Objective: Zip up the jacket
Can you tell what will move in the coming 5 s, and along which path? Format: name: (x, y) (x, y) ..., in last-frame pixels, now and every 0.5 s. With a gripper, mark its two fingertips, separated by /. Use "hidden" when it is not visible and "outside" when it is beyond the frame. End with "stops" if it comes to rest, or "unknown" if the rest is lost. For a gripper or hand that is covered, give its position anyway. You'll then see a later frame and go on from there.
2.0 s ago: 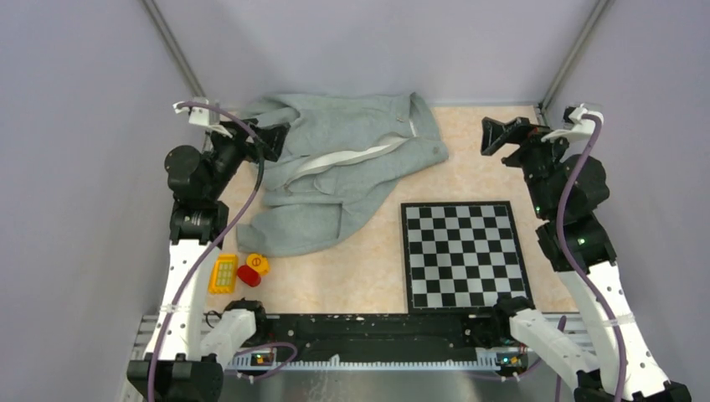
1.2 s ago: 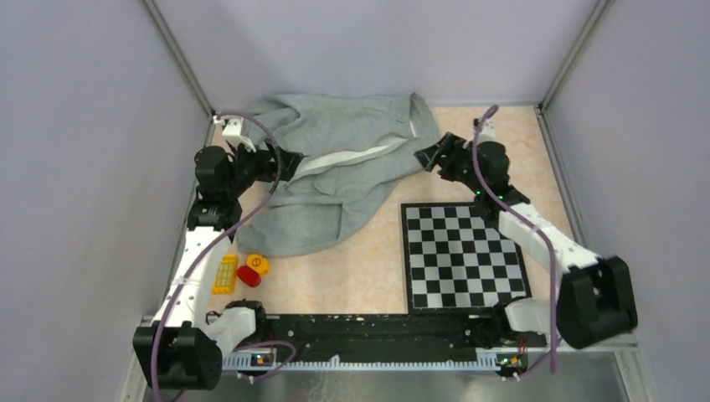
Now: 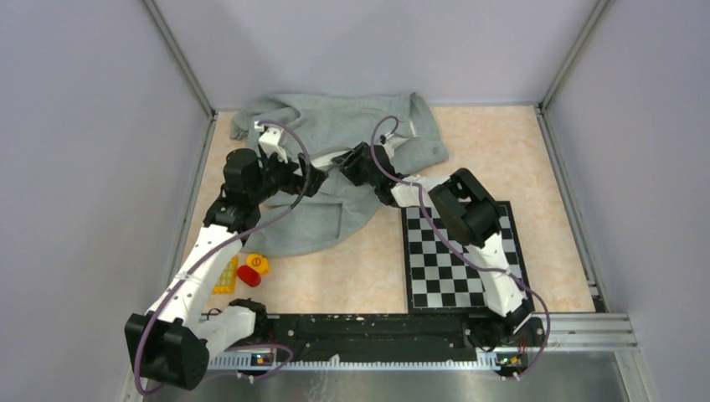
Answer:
robot's left gripper: (301, 165)/(327, 173) (305, 168)/(331, 176) (306, 169)/(332, 177) (307, 171)/(333, 178) (309, 170)/(334, 178) (313, 172)/(337, 181) (313, 172)/(337, 181) (315, 175)/(339, 183) (325, 187)/(350, 200) (325, 173)/(348, 192) (326, 175)/(332, 180)
robot's right gripper: (333, 161)/(340, 169) (336, 159)/(344, 169) (350, 165)/(350, 165) (357, 150)/(362, 157) (353, 157)/(361, 167) (349, 153)/(354, 160) (352, 155)/(352, 155) (359, 159)/(359, 159) (367, 167)/(367, 167) (368, 170)/(368, 170) (370, 164)/(370, 164)

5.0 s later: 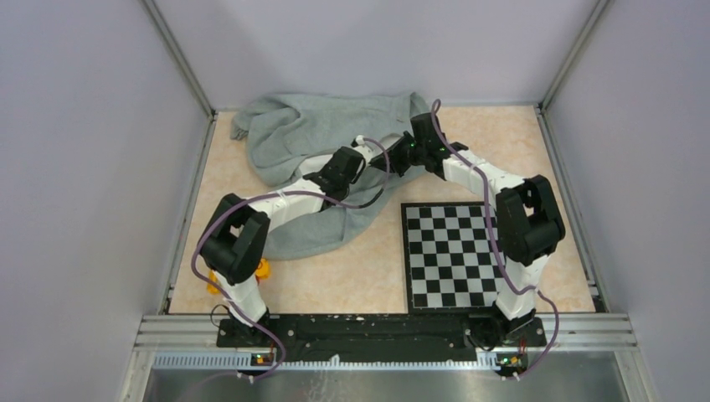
robot's left gripper: (325, 174)/(332, 179) (351, 202)/(351, 202) (352, 204)/(352, 204) (349, 209)/(350, 209) (350, 204)/(351, 204) (350, 204)/(351, 204) (352, 206)/(352, 206) stops
robot's right gripper: (370, 164)/(370, 164) (377, 160)/(381, 161) (386, 168)/(400, 168) (384, 193)/(398, 191) (369, 204)/(379, 205) (377, 193)/(385, 195) (368, 134)/(378, 136) (381, 161)/(395, 161) (369, 204)/(379, 204) (356, 209)/(364, 209) (354, 210)/(360, 209)

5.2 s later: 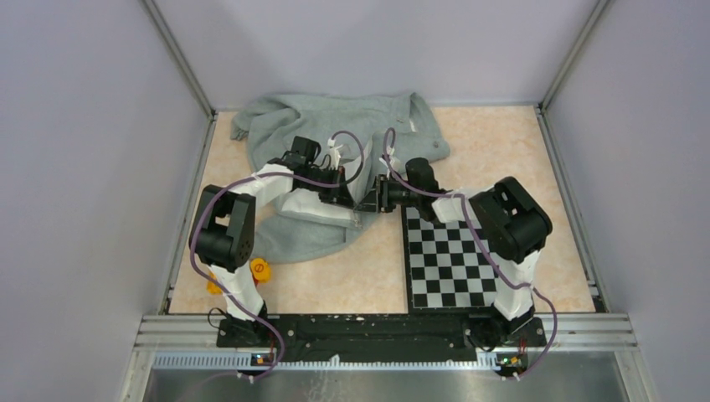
robot's left gripper: (357, 207)/(357, 207) (356, 207)/(356, 207) (356, 206)/(356, 206) (357, 206)/(357, 206) (357, 204)/(357, 204) (332, 184)/(345, 186) (290, 158)/(310, 160) (288, 172)/(305, 175) (295, 168)/(295, 168) (331, 180)/(331, 180) (354, 179)/(355, 178)

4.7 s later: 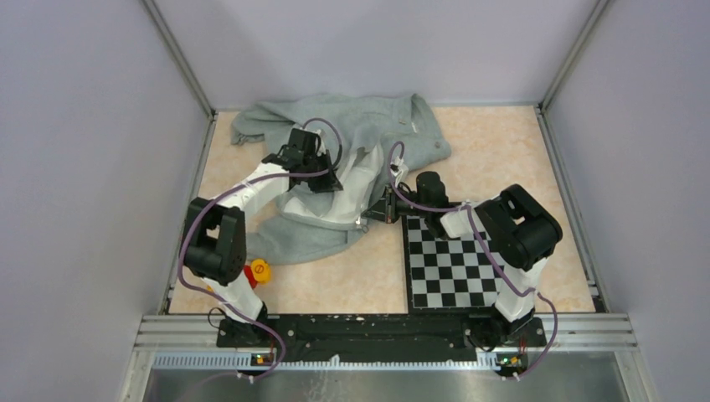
robot's left gripper: (342, 188)/(342, 188) (350, 178)/(362, 173) (331, 184)/(349, 189) (324, 194)/(341, 206) (325, 196)/(340, 206) (330, 197)/(334, 199) (327, 200)/(346, 210) (332, 198)/(340, 202) (339, 197)/(339, 197) (343, 179)/(343, 179) (346, 187)/(360, 189)

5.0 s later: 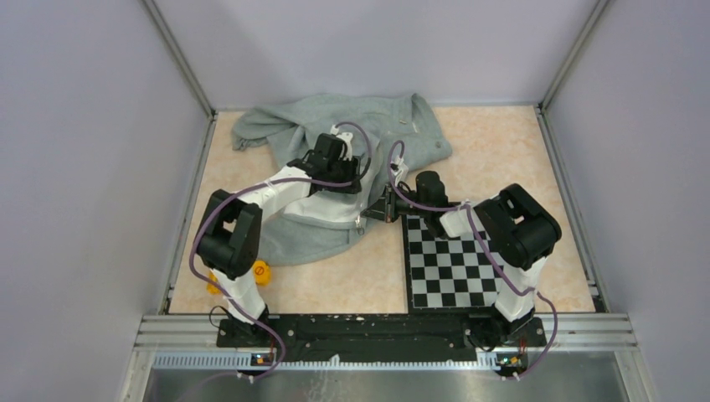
round yellow toy: (260, 272) (260, 272) (260, 272) (260, 272) (257, 278) (254, 284) stops
robot's left gripper: (346, 187)/(360, 189) (340, 193)/(354, 196) (342, 199)/(355, 202) (348, 198)/(349, 199) (349, 197)/(349, 197) (349, 204)/(349, 204) stops

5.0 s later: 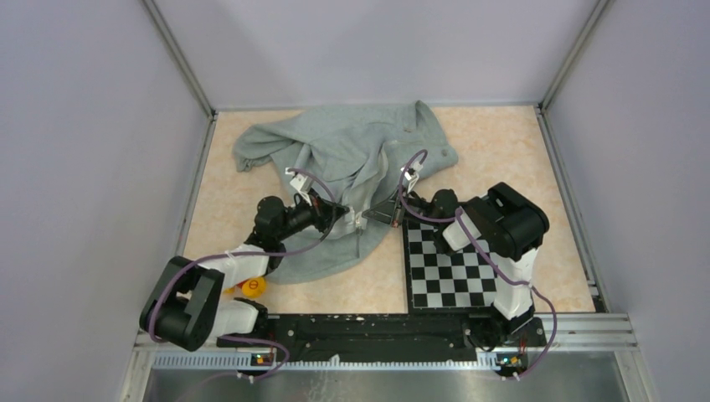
robot's left gripper: (349, 208)/(349, 208) (350, 207)/(350, 207) (350, 209)/(350, 209) (350, 209)/(350, 209) (350, 208)/(350, 208) (350, 208)/(350, 208) (351, 210)/(351, 210) (352, 215)/(352, 215) (354, 218)/(354, 218) (343, 217)/(352, 218) (338, 225)/(346, 218)

